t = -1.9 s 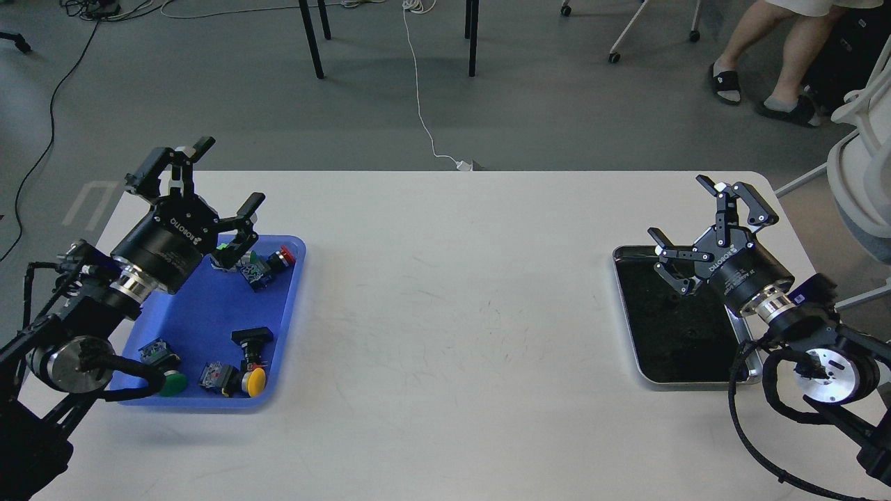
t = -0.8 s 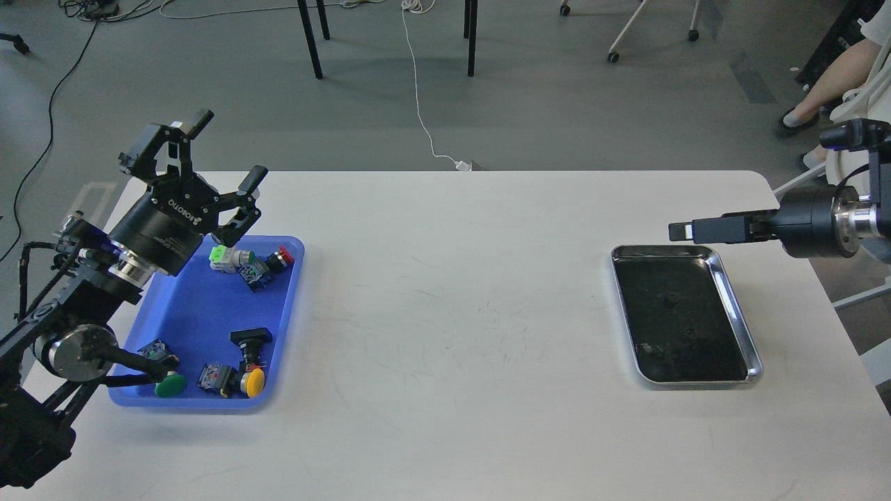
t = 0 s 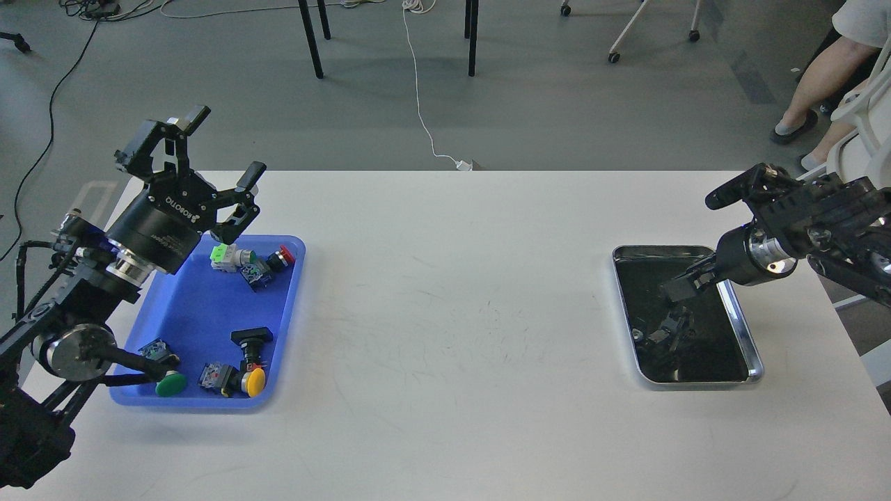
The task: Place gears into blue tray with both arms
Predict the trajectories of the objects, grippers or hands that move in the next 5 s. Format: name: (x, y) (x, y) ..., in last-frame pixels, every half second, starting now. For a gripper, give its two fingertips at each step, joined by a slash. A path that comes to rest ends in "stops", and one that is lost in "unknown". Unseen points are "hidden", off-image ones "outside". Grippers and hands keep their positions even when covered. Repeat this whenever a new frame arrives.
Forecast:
small black gear: (664, 301) (664, 301) (664, 301) (664, 301) (664, 301) (630, 250) (528, 271) (457, 308) (462, 316) (467, 323) (471, 328)
robot's left gripper: (204, 108)/(259, 159) (203, 108)/(258, 159) (202, 107)/(257, 159) (198, 107)/(254, 158) (198, 107)/(253, 159) (189, 103)/(245, 155) (184, 95)/(241, 149) (157, 99)/(217, 153) (151, 102)/(213, 156) stops
robot's right gripper: (666, 290)/(701, 270) (671, 302)/(698, 287) (659, 302)/(680, 288) (662, 304)/(673, 298) (665, 304)/(672, 300) (648, 254)/(655, 249) (511, 265)/(516, 259) (458, 309)/(464, 303) (462, 325)/(469, 317) (460, 334)/(476, 315) (437, 309)/(470, 282)

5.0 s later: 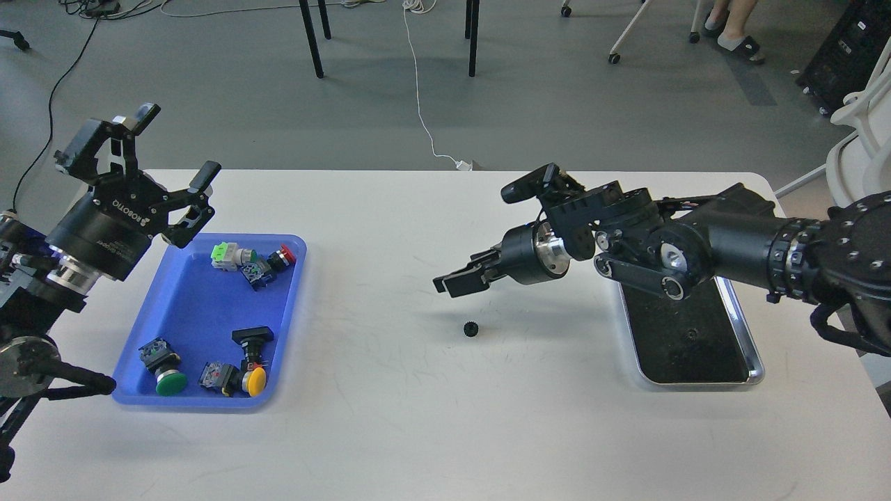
small black gear: (471, 328) (471, 328) (471, 328) (471, 328) (471, 328) (471, 328) (471, 328) (396, 246) (219, 267) (185, 292) (181, 309)
robot's left gripper: (152, 105)/(213, 159) (253, 134)/(280, 183) (464, 262)/(435, 246) (514, 321)/(490, 274) (486, 338)/(469, 301) (484, 333)/(472, 309) (477, 329)/(474, 324) (424, 244)/(420, 238) (211, 257)/(205, 252) (185, 301)/(173, 292) (203, 278)/(162, 256)
robot's right gripper: (437, 304)/(471, 278) (584, 137)/(577, 185) (748, 195)/(695, 237) (760, 199)/(706, 241) (767, 195)/(711, 237) (769, 193)/(713, 235) (770, 192)/(714, 234) (769, 192)/(713, 234) (758, 193)/(703, 235) stops

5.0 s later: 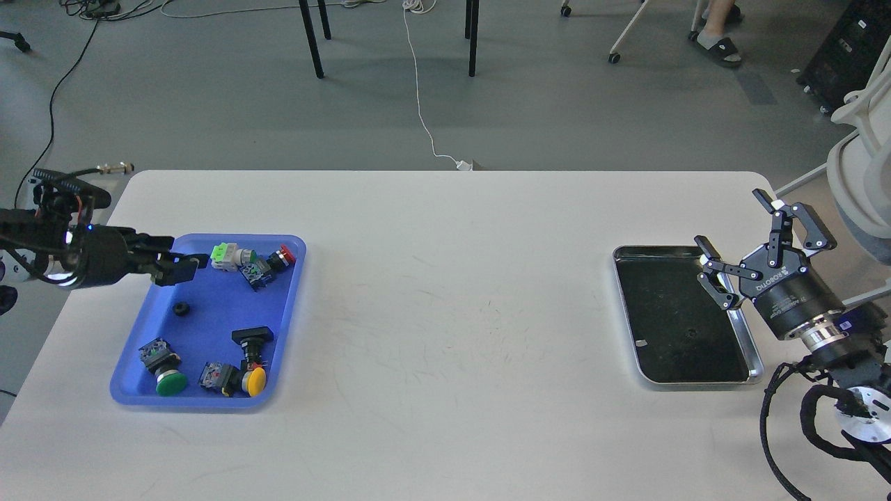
small black gear: (691, 334) (691, 334) (691, 334) (691, 334) (691, 334) (691, 334) (691, 334) (691, 334) (691, 334) (677, 329) (599, 300)
robot's left gripper: (205, 273)/(164, 252) (277, 80)/(278, 125) (268, 139)/(305, 186) (265, 145)/(303, 192) (261, 141)/(299, 188) (257, 138)/(297, 185) (255, 136)/(295, 184) (255, 136)/(295, 183) (246, 132)/(287, 179) stops
robot's right gripper: (758, 191)/(703, 233) (742, 173)/(685, 217) (727, 141)/(677, 194) (670, 258)/(707, 257) (715, 324)/(752, 291) (692, 337)/(718, 312) (678, 340)/(699, 319) (683, 343)/(700, 326) (686, 341)/(697, 330) (691, 337)/(698, 331) (664, 293)/(671, 287)

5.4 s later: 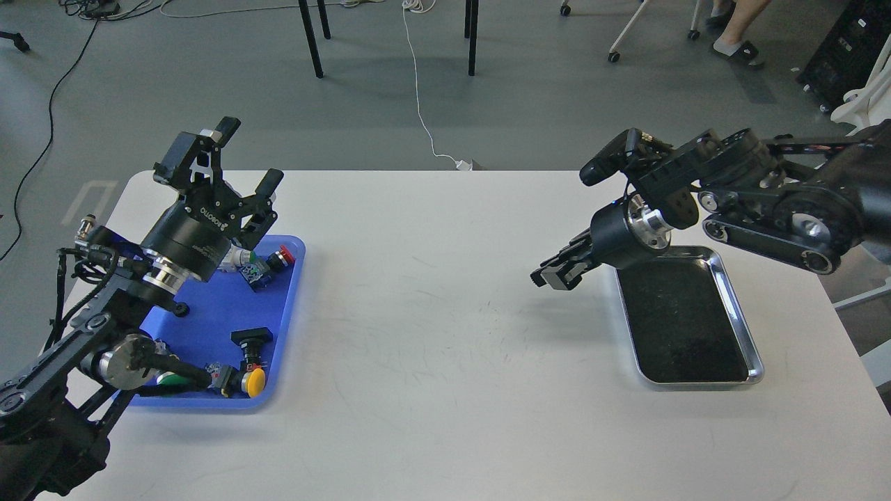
small black gear: (539, 278) (465, 324) (435, 349) (436, 347) (436, 347) (436, 347) hidden (436, 347) (436, 347) (436, 347) (357, 329)
robot's left gripper: (232, 119)/(276, 167) (202, 111)/(250, 159) (196, 118)/(244, 165) (197, 120)/(244, 167) (221, 123)/(264, 170) (421, 259)/(396, 253) (467, 354)/(447, 305) (457, 351)/(444, 321) (451, 356)/(439, 331) (443, 348)/(440, 341) (403, 294)/(399, 285)
robot's right gripper: (538, 282)/(544, 275) (442, 339)/(448, 331) (436, 358)/(445, 343) (431, 323)/(461, 292) (539, 157)/(547, 198) (705, 207)/(662, 253) (724, 220)/(678, 265) stops

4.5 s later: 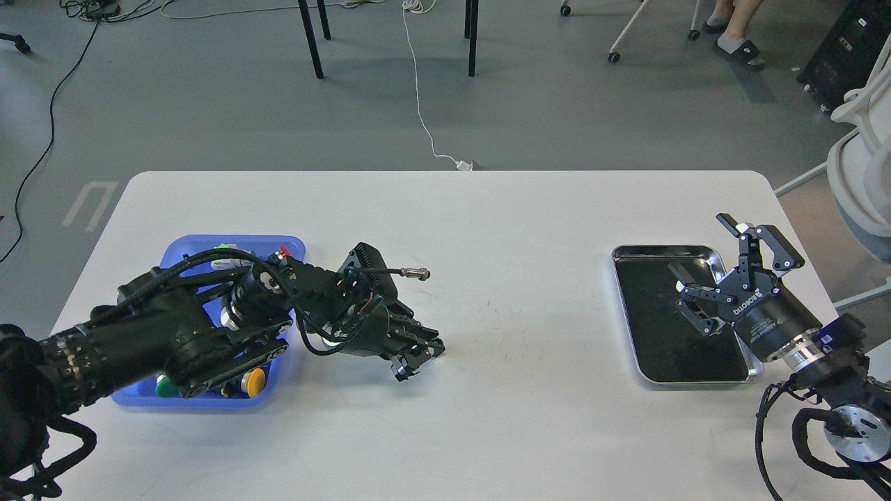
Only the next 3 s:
small black gear: (436, 347) (349, 328) (262, 308) (234, 309) stops
robot's left gripper: (443, 348)/(440, 340) (387, 287)/(384, 278) (250, 295)/(243, 288) (246, 312)/(233, 300) (255, 273)/(221, 248) (282, 122)/(285, 162) (238, 175)/(274, 218)
robot's right gripper: (722, 216)/(676, 260) (721, 215)/(675, 260) (718, 216)/(672, 260) (718, 215)/(672, 260) (721, 214)/(675, 258) (726, 198)/(679, 243) (715, 196)/(669, 239)

